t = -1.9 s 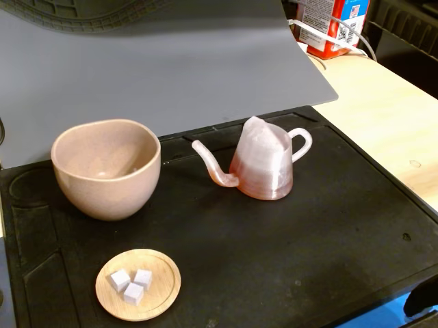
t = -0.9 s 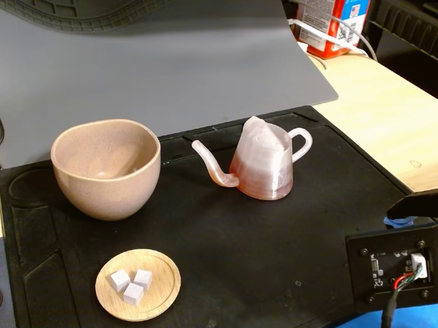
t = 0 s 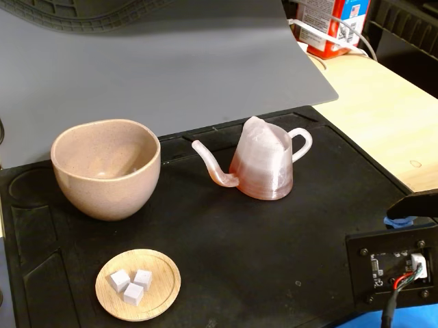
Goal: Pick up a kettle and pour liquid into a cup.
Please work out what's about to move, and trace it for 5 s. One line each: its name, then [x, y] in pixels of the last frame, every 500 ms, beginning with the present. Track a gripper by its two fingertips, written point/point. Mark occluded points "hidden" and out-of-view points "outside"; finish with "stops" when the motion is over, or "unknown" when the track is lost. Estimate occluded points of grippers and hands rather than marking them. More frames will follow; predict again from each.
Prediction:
gripper: [393, 230]/[393, 230] [393, 230]/[393, 230] [385, 204]/[385, 204] [382, 192]/[382, 192] [380, 139]/[380, 139] [368, 136]/[385, 126] [334, 128]/[350, 118] [315, 128]/[341, 110] [297, 132]/[321, 115] [299, 125]/[323, 108] [299, 119]/[323, 103]

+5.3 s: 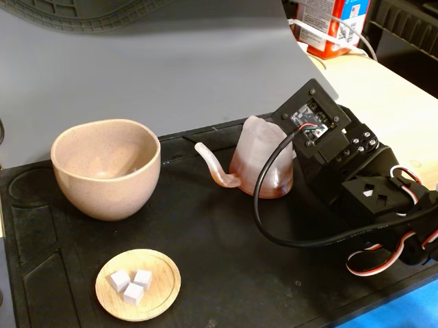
translucent pink kettle: [259, 160] [259, 160] [259, 152] [256, 126] [233, 104] [220, 98] [224, 90] [223, 89] [220, 90] [240, 105] [266, 123]
gripper: [295, 122]/[319, 106] [295, 117]/[317, 103] [297, 120]/[299, 119] [289, 74]/[291, 72] [272, 62]/[274, 59] [251, 51]/[253, 49] [251, 29]/[253, 26] [243, 26]/[244, 22] [242, 28]/[244, 25] [242, 27]/[244, 24] [303, 78]/[305, 76]

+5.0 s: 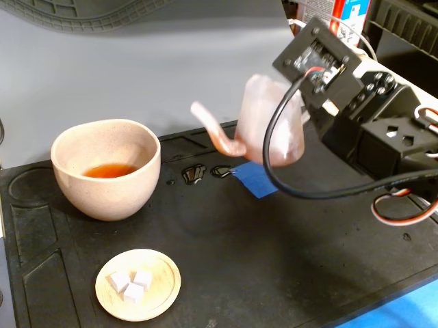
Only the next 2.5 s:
translucent pink kettle: [266, 123] [260, 160] stops
gripper: [303, 78]/[305, 76] [292, 117]/[294, 115] [291, 114]/[294, 112] [291, 122]/[317, 100] [306, 143]/[332, 120] outside

